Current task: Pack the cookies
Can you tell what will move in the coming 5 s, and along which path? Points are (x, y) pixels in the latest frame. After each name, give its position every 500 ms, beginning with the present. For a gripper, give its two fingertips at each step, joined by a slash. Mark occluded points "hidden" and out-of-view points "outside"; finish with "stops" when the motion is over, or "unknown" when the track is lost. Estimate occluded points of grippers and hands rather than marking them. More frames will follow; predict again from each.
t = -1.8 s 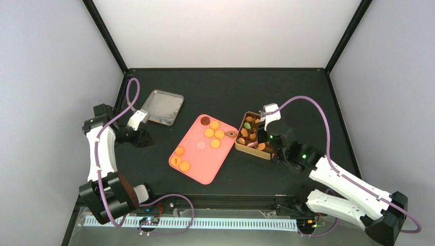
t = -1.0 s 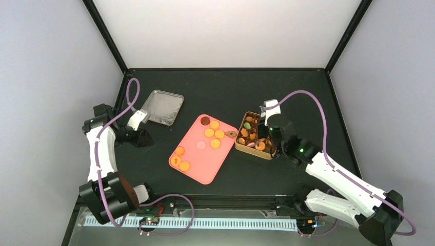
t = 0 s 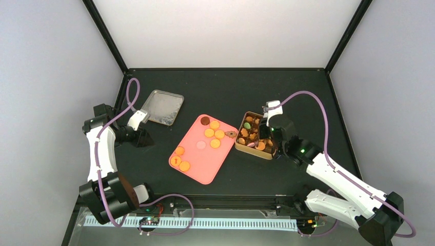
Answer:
pink-tipped tongs: (262, 135) (263, 134) (264, 135) (263, 127) (211, 133) (179, 136) (176, 137) (177, 139) (181, 141) (189, 139) (188, 141)
round orange cookie: (179, 151) (179, 151) (179, 151) (179, 151) (179, 151) (179, 151) (179, 151) (180, 151) (181, 151) (191, 149) (190, 149)
robot's right gripper: (260, 113)/(267, 112) (263, 111)/(269, 110) (262, 115)/(268, 114) (263, 109)/(268, 108) (205, 114)/(210, 111) (168, 118)/(172, 115) (165, 121)/(170, 117) (165, 121)/(170, 117) (174, 124)/(178, 120) (182, 125)/(187, 120) (178, 128)/(184, 123)

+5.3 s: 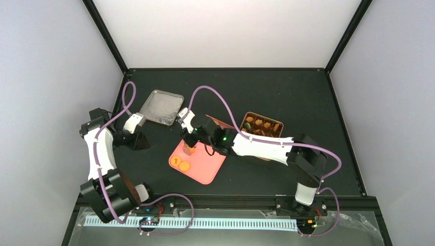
pink-tipped tongs: (188, 142) (206, 135) (261, 134) (269, 141) (269, 141) (267, 140) (265, 138) (266, 140) (242, 143) (217, 146) (210, 148)
round orange cookie: (190, 149) (207, 140) (260, 141) (270, 150) stops
robot's left gripper: (145, 133)/(152, 137) (145, 133)/(152, 137) (148, 132)/(154, 136) (148, 131)/(155, 136) (148, 131)/(155, 136) (148, 131)/(155, 136) (148, 131)/(155, 136) (148, 131)/(155, 136) (153, 128)/(160, 133) (153, 115)/(160, 117) (147, 115)/(156, 113)
robot's right gripper: (178, 127)/(182, 124) (202, 117)/(206, 114) (265, 114)/(271, 113) (269, 121)/(277, 121) (270, 120)/(276, 119) (268, 117)/(273, 116) (262, 115)/(266, 114) (272, 120)/(276, 119) (240, 109)/(244, 109) (208, 122)/(211, 122) (204, 122)/(213, 122)

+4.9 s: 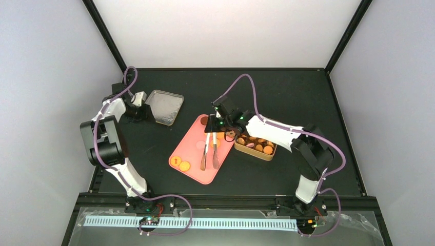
bear-print tin lid with silver underside: (162, 107) (162, 107) (162, 107) (159, 110) (156, 114) (154, 116) (154, 117) stops
robot's left gripper: (148, 114)/(156, 113) (144, 112)/(153, 110) (140, 106)/(149, 105) (150, 109)/(158, 108) (151, 112)/(159, 112) (152, 122)/(159, 124) (130, 123)/(139, 124) (131, 117)/(141, 117) (133, 116)/(140, 116) (140, 119)/(140, 119) (138, 104)/(138, 104)
robot's right gripper: (205, 123)/(212, 123) (205, 120)/(214, 120) (206, 117)/(215, 116) (206, 119)/(214, 118) (206, 117)/(214, 115) (208, 116)/(215, 115) (210, 117)/(218, 115) (212, 120)/(220, 119) (217, 120)/(224, 119) (237, 113)/(246, 113) (281, 117)/(292, 121)

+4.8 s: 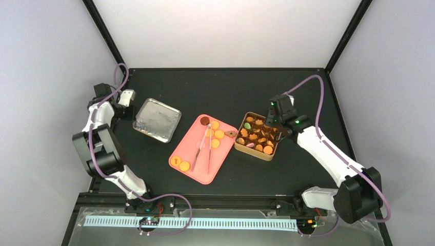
gold cookie tin: (258, 137) (258, 137) (256, 137) (240, 141) stops
bear-print tin lid with silver underside: (157, 120) (153, 118) (148, 118) (151, 113) (166, 113) (184, 121) (185, 129) (193, 150) stops
pink tray: (203, 149) (203, 149) (202, 149) (193, 147) stops
pink-tipped tongs: (204, 149) (204, 149) (203, 148) (196, 146) stops
round orange cookie: (259, 147) (258, 148) (257, 149) (243, 153) stops
round orange cookie: (268, 149) (267, 150) (266, 150) (252, 153) stops
robot's left gripper: (138, 111)/(138, 111) (139, 89)/(139, 89) (146, 92)/(146, 92) (152, 91)/(152, 91) (165, 108)/(165, 108) (175, 126)/(175, 126) (176, 133)/(176, 133) (176, 132)/(176, 132) (174, 108)/(175, 121) (166, 130)/(173, 136) (174, 140)/(180, 142)
robot's right gripper: (269, 113)/(280, 115) (281, 115)/(293, 121) (271, 119)/(279, 124) (252, 121)/(261, 125) (242, 108)/(252, 101) (217, 131)/(221, 113) (205, 131)/(207, 114) (198, 122)/(198, 122) (202, 123)/(210, 110) (215, 114)/(235, 102) (219, 119)/(238, 109)

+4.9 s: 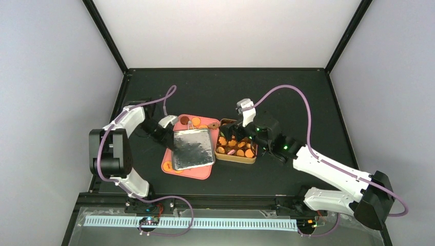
bear-print tin lid with silver underside: (192, 149) (193, 149) (194, 148) (192, 149) (189, 153) (184, 146) (185, 134) (188, 131) (190, 128) (205, 118) (218, 121)
robot's left gripper: (173, 140)/(179, 142) (177, 143)/(181, 144) (179, 137)/(180, 138) (179, 139)/(180, 140) (180, 137)/(180, 137) (184, 122)/(184, 122) (185, 111)/(185, 111) (193, 111)/(193, 111) (193, 109)/(193, 109) (190, 99)/(194, 113) (172, 99)/(183, 117)
robot's right gripper: (219, 119)/(238, 109) (219, 120)/(238, 110) (218, 120)/(237, 110) (220, 120)/(239, 109) (221, 119)/(239, 110) (223, 121)/(239, 111) (211, 136)/(221, 123) (200, 136)/(207, 124) (197, 126)/(200, 122) (212, 119)/(213, 118) (244, 110)/(245, 109)

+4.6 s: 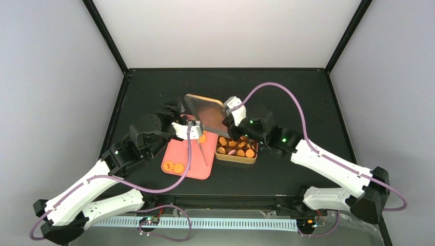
bear-print tin lid with silver underside: (209, 116) (221, 123) (232, 131) (237, 136) (237, 137) (237, 139) (238, 139) stops
robot's left gripper: (189, 98)/(195, 115) (164, 100)/(177, 116) (168, 110)/(179, 118) (174, 112)/(184, 120) (191, 119)/(199, 127) (206, 128)/(212, 138) (216, 146)/(219, 157) (218, 143)/(222, 154) (221, 141)/(225, 151) (225, 141)/(228, 151) (225, 142)/(228, 153)
robot's right gripper: (221, 115)/(222, 114) (247, 111)/(248, 111) (235, 134)/(235, 133) (232, 151)/(234, 143) (231, 159)/(237, 145) (250, 127)/(270, 122) (250, 129)/(265, 128) (251, 127)/(264, 127) (252, 125)/(264, 127) (253, 126)/(262, 132) (251, 126)/(259, 132)

